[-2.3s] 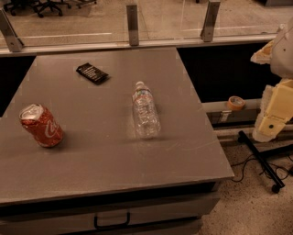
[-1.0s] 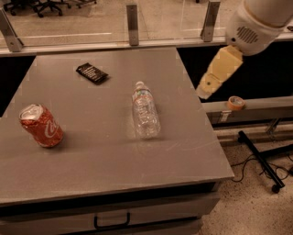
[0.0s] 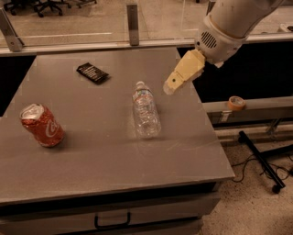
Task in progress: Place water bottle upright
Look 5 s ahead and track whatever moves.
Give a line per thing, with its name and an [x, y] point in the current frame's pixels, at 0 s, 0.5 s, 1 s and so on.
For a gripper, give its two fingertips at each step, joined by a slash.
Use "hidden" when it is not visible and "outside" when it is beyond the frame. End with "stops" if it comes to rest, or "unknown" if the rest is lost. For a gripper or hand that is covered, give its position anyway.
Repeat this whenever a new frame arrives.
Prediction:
clear plastic water bottle: [146, 111] [146, 111] [146, 111] [146, 111] [146, 111] [146, 111] [145, 110] [145, 108] [138, 97] [130, 84] [125, 79]
robot gripper with yellow fingers: [168, 91]/[219, 65] [148, 94]/[206, 80] [132, 98]/[195, 91] [123, 96]/[186, 93] [115, 97]/[178, 96] [124, 104]/[164, 102] [128, 107]/[157, 104] [129, 105]/[154, 101] [120, 93]/[142, 87] [113, 74]/[127, 68] [107, 68]/[119, 61]

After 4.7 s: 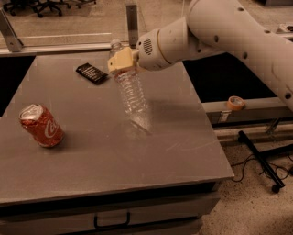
clear plastic water bottle: [128, 80] [124, 79] [120, 79] [115, 79] [110, 79] [112, 81] [114, 83] [116, 84] [116, 85] stops
robot gripper with yellow fingers: [110, 68]/[122, 61] [105, 68]/[118, 61] [101, 70]/[114, 62] [97, 72]/[110, 64] [94, 75]/[106, 65] [97, 77]/[110, 66] [99, 79]/[114, 67] [101, 81]/[116, 69] [101, 83]/[116, 70] [102, 89]/[120, 68] [102, 100]/[127, 64]

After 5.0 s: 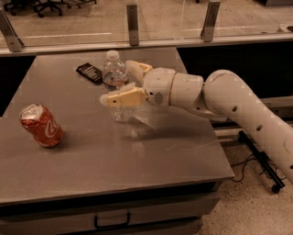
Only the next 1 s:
robot gripper with yellow fingers: [102, 100]/[127, 64] [119, 101]/[151, 64] [136, 102]/[174, 64]

